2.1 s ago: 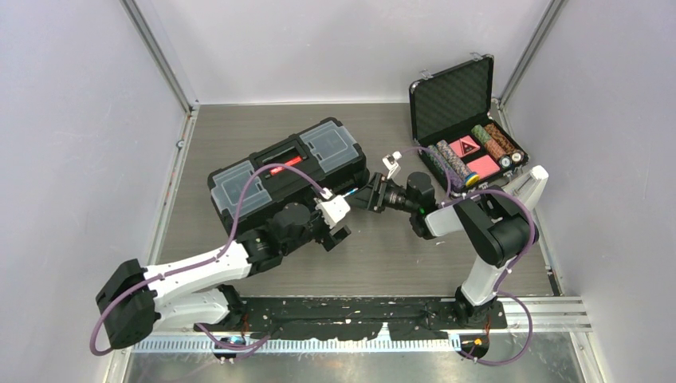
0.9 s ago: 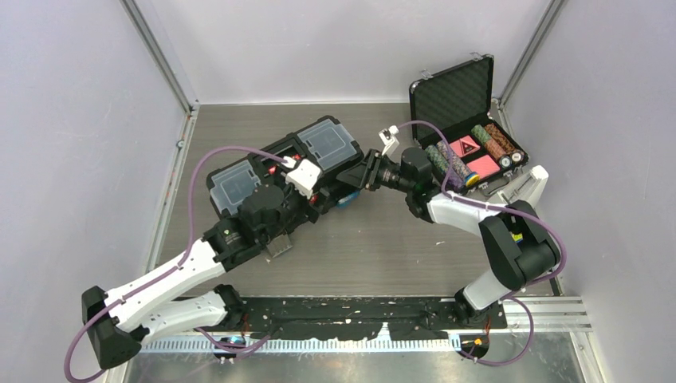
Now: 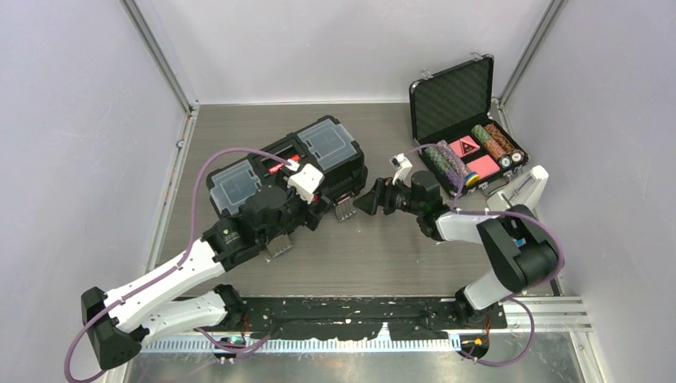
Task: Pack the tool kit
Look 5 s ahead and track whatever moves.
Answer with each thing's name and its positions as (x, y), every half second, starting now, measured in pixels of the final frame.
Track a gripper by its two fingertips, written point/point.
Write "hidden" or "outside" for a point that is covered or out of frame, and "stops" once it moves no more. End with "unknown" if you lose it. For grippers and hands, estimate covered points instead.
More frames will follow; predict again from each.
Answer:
robot's left gripper: (301, 183)/(326, 202) (299, 185)/(324, 204) (300, 186)/(324, 205) (309, 188)/(331, 210) (336, 198)/(351, 225) (351, 207)/(361, 230) (350, 207)/(355, 216) (355, 206)/(355, 207) (349, 194)/(349, 195) (340, 183)/(344, 186) (331, 180)/(343, 190)
robot's right gripper: (355, 202)/(369, 198) (346, 203)/(357, 195) (343, 205)/(349, 198) (348, 205)/(352, 203) (351, 204)/(356, 205) (352, 203)/(356, 205) (351, 203)/(356, 205) (350, 183)/(362, 186) (366, 184)/(377, 183) (357, 196)/(365, 194) (346, 198)/(353, 197)

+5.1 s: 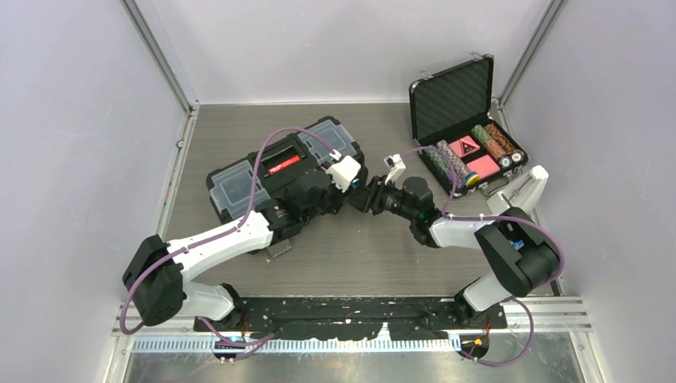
robot's left gripper: (331, 179)/(343, 190) (326, 171)/(339, 180) (331, 170)/(335, 173) (332, 174)/(334, 175) (334, 178)/(336, 179) (316, 147)/(335, 155) (272, 124)/(304, 131) (280, 137)/(308, 140) (286, 134)/(311, 136) (293, 130)/(318, 133) (300, 130)/(327, 133)
robot's right gripper: (346, 198)/(352, 197) (346, 197)/(352, 196) (346, 197)/(352, 197) (345, 198)/(352, 197) (350, 200)/(358, 200) (357, 197)/(366, 196) (348, 198)/(355, 196) (344, 203)/(349, 201) (341, 203)/(345, 202) (337, 200)/(341, 199) (347, 203)/(357, 199)

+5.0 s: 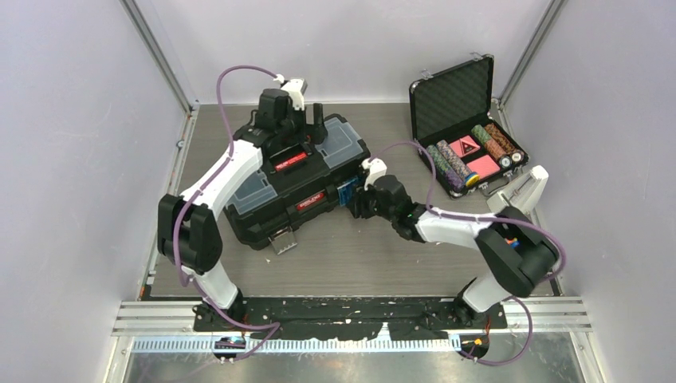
black toolbox with blue latches: (295, 180) (295, 180) (295, 180) (307, 170) (317, 161) stops
robot's left gripper: (300, 130)/(327, 133) (243, 142)/(276, 139) (220, 184)/(256, 185) (228, 187)/(263, 193) (235, 186)/(268, 195) (237, 187)/(270, 197) (239, 187)/(271, 197) (257, 188)/(287, 206) (302, 199)/(324, 229) (330, 219)/(344, 246) (337, 223)/(347, 243)
robot's right gripper: (347, 202)/(357, 199) (334, 197)/(352, 185) (328, 190)/(347, 178) (353, 162)/(373, 151) (353, 187)/(374, 170) (335, 222)/(347, 203) (323, 219)/(332, 203) (325, 222)/(331, 212) (327, 220)/(335, 212) (327, 215)/(336, 210) (326, 213)/(336, 210)

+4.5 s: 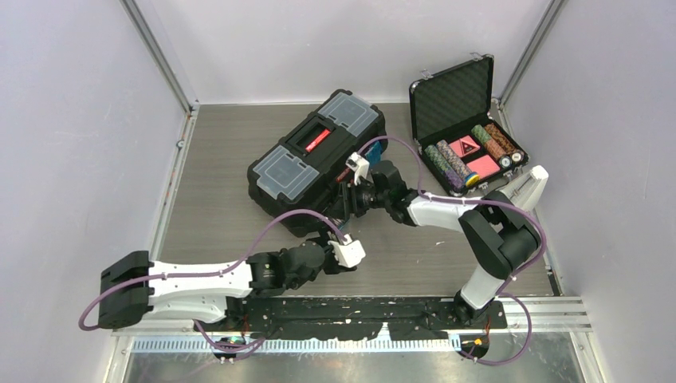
robot's left gripper: (331, 219)/(344, 246) (338, 223)/(347, 242) (338, 224)/(341, 228) (341, 223)/(341, 224) (331, 214)/(332, 214) (318, 211)/(319, 211) (311, 199)/(312, 200) (297, 186)/(307, 190) (291, 180)/(302, 184) (281, 184)/(298, 190) (287, 188)/(298, 193)
robot's right gripper: (326, 214)/(336, 210) (326, 212)/(336, 210) (326, 213)/(336, 211) (326, 201)/(338, 199) (339, 196)/(350, 191) (345, 215)/(354, 207) (333, 227)/(340, 216) (321, 212)/(328, 201) (317, 214)/(324, 205) (311, 199)/(318, 191) (309, 200)/(317, 193)

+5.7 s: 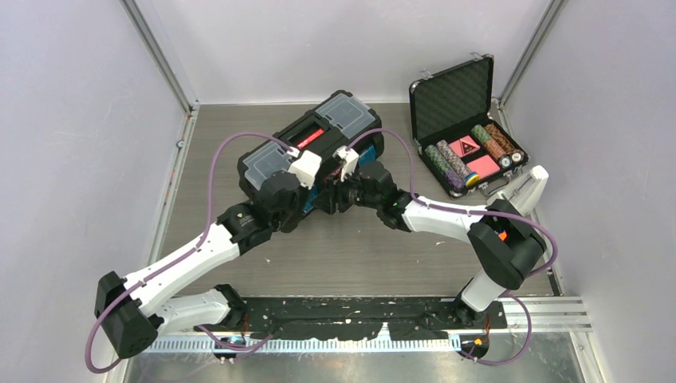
robot's left gripper: (301, 186)/(305, 188) (302, 189)/(306, 191) (299, 192)/(308, 196) (237, 132)/(274, 137) (254, 147)/(284, 146) (266, 143)/(292, 140) (266, 142)/(292, 139) (267, 142)/(293, 138) (273, 142)/(297, 139) stops
robot's right gripper: (312, 203)/(321, 197) (314, 209)/(324, 203) (319, 211)/(328, 205) (315, 220)/(324, 211) (312, 223)/(320, 216) (312, 226)/(320, 219) (322, 224)/(332, 215) (310, 216)/(316, 209) (313, 224)/(318, 219) (317, 224)/(324, 218) (323, 216)/(331, 209)

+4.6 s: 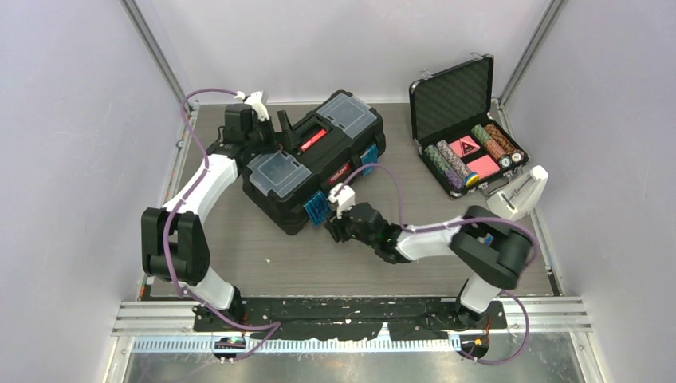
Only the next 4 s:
robot's left gripper: (276, 144)/(301, 140) (276, 145)/(301, 141) (277, 145)/(301, 141) (277, 142)/(301, 140) (278, 136)/(303, 136) (274, 144)/(301, 140) (220, 144)/(256, 139) (190, 184)/(229, 181) (192, 187)/(231, 186)
robot's right gripper: (325, 224)/(333, 216) (323, 216)/(329, 211) (322, 215)/(326, 211) (319, 212)/(322, 209) (313, 209)/(315, 207) (327, 200)/(336, 193) (412, 164)/(447, 165) (491, 178)/(528, 193) (493, 184)/(532, 199)

